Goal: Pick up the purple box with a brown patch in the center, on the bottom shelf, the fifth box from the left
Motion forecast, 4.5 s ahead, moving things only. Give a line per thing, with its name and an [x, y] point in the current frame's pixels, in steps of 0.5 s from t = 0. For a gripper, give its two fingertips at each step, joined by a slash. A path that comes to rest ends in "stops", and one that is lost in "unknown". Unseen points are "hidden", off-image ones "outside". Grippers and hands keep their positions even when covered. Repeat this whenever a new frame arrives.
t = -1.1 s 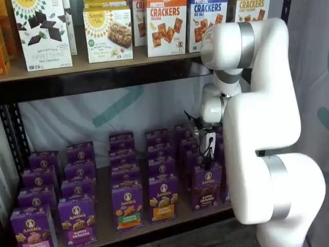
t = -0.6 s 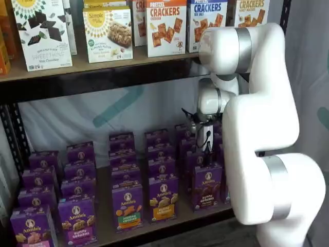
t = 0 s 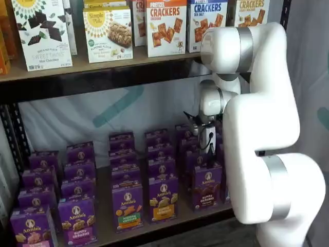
gripper: [210, 167]/[205, 158] [210, 172]/[205, 163] [210, 177]/[205, 168] [210, 181]/[205, 171] [209, 182]/[205, 174] [208, 181]/[206, 175] [207, 181]/[205, 176] [209, 181]/[207, 177] [208, 182]/[206, 177] [206, 183]/[205, 178]

